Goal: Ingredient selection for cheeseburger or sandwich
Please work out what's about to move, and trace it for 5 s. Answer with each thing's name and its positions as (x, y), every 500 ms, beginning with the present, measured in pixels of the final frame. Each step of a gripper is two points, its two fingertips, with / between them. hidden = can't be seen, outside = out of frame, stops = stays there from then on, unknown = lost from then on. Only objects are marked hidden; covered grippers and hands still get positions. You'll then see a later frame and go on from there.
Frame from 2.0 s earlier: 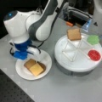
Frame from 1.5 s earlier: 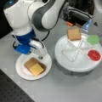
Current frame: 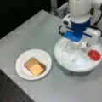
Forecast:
red tomato slice: (94, 55) (94, 55) (94, 55) (94, 55) (94, 55) (93, 56) (92, 58) (93, 56) (94, 52) (94, 46) (93, 45)
gripper: (74, 40)/(87, 45) (73, 40)/(85, 46) (73, 43)/(85, 49) (75, 45)/(87, 51) (73, 44)/(85, 50) (70, 46)/(83, 51) (70, 48)/(82, 53) (69, 48)/(82, 53) (69, 51)/(83, 51) (71, 54)/(82, 49) (71, 54)/(82, 49)

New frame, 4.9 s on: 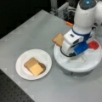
brown bread slice: (61, 40) (63, 38) stops
gripper: (72, 54)/(82, 49) (71, 53)/(83, 47) (72, 49)/(86, 45) (72, 38)/(88, 42) (65, 29)/(77, 37) (54, 22)/(64, 28) (55, 23)/(64, 27) (57, 23)/(64, 24) (56, 25)/(62, 25) (55, 30)/(61, 29) (55, 33)/(60, 31)

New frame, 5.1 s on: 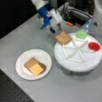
brown bread slice: (63, 38) (63, 38) (63, 38) (63, 38) (63, 38) (63, 38) (63, 38) (63, 38) (62, 38) (58, 37) (48, 40)
gripper: (55, 33)/(60, 31) (57, 35)/(62, 32) (58, 36)/(62, 32) (59, 36)/(63, 32) (59, 38)/(63, 33) (59, 38)/(63, 34) (60, 38)/(64, 34) (61, 37)/(62, 36) (59, 36)/(60, 35) (56, 35)/(56, 34) (47, 34)/(48, 33)

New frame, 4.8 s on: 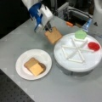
brown bread slice: (54, 35) (40, 46) (28, 54) (25, 59) (27, 61) (29, 60) (31, 60) (32, 61) (33, 62) stops
yellow cheese slice: (36, 69) (36, 69) (36, 69) (36, 69) (36, 69) (36, 69) (36, 69) (37, 70) (37, 71) stops
gripper: (51, 33)/(52, 32) (39, 40)/(40, 39) (24, 53)/(24, 53) (22, 56)/(23, 56) (24, 59)/(25, 58) (26, 57)/(27, 57) (28, 58)/(29, 57) (29, 58)/(30, 58) (30, 59)/(31, 59) stops

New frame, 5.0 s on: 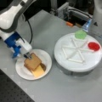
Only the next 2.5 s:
brown bread slice: (33, 62) (35, 64) (37, 65) stops
gripper: (30, 59)/(31, 59) (30, 59)/(31, 59) (29, 60)/(33, 59) (28, 60)/(33, 58) (24, 54)/(29, 54) (27, 50)/(34, 53)

